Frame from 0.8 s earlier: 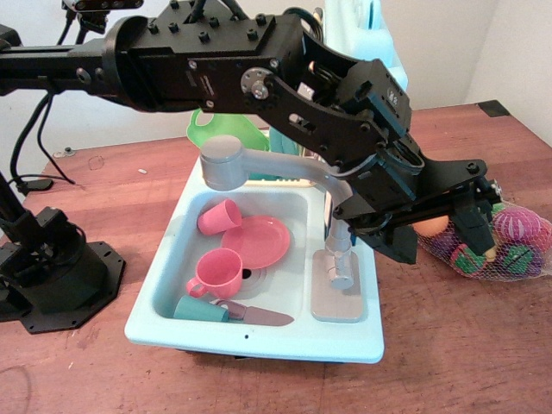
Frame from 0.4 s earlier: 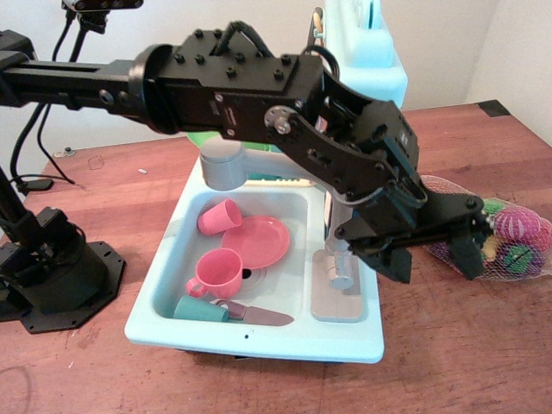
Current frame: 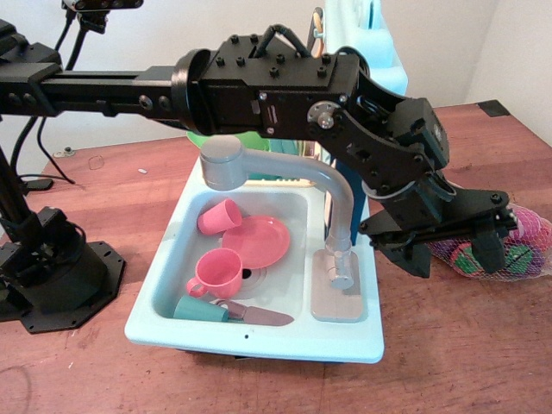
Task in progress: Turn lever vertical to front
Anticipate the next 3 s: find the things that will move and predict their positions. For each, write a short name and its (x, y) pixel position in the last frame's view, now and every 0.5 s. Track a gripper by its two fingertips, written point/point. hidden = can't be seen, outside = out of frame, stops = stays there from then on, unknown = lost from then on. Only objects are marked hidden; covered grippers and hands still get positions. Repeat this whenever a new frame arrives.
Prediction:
black robot gripper: (423, 277)/(495, 272) (388, 269)/(453, 265) (363, 266)/(425, 262) (354, 275)/(414, 276) (366, 292)/(422, 298) (367, 296)/(420, 304) (362, 292)/(415, 298)

